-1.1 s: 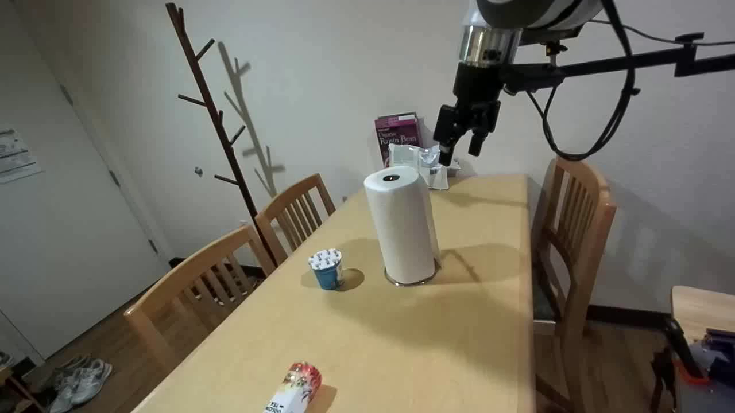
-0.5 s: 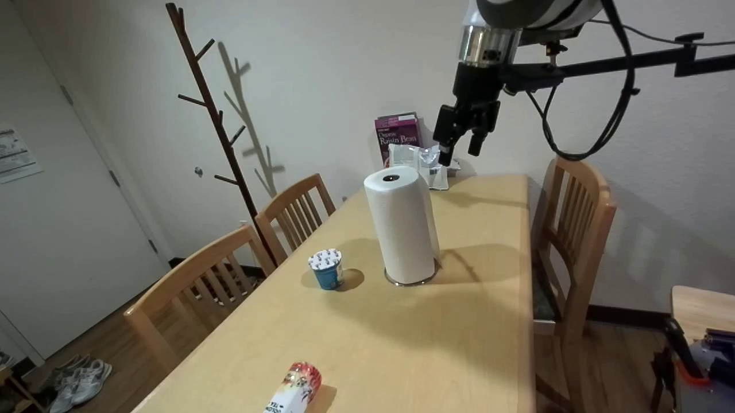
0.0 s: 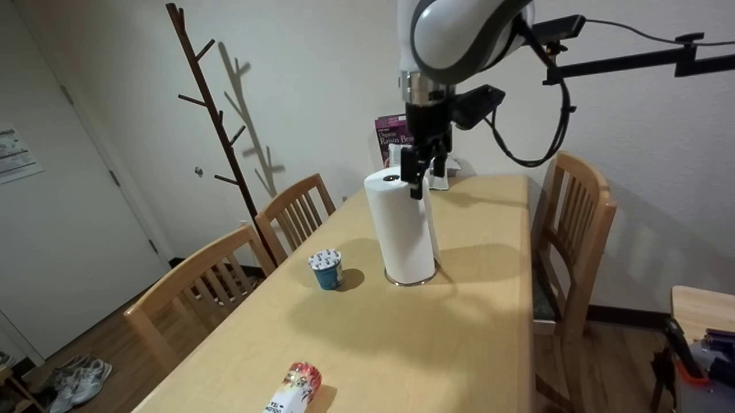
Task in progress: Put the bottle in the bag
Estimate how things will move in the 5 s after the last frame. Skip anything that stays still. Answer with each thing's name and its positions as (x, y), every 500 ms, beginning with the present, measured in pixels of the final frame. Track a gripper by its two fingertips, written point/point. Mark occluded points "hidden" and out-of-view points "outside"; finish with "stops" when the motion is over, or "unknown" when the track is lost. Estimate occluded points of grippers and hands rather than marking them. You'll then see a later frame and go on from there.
gripper: (439, 179)/(418, 199) (392, 235)/(382, 267) (385, 257)/(381, 293) (377, 258)/(376, 294) (321, 300)/(329, 336) (303, 309)/(318, 340) (288, 345)/(315, 367) (279, 363)/(314, 376) (266, 403)/(307, 404) outside outside

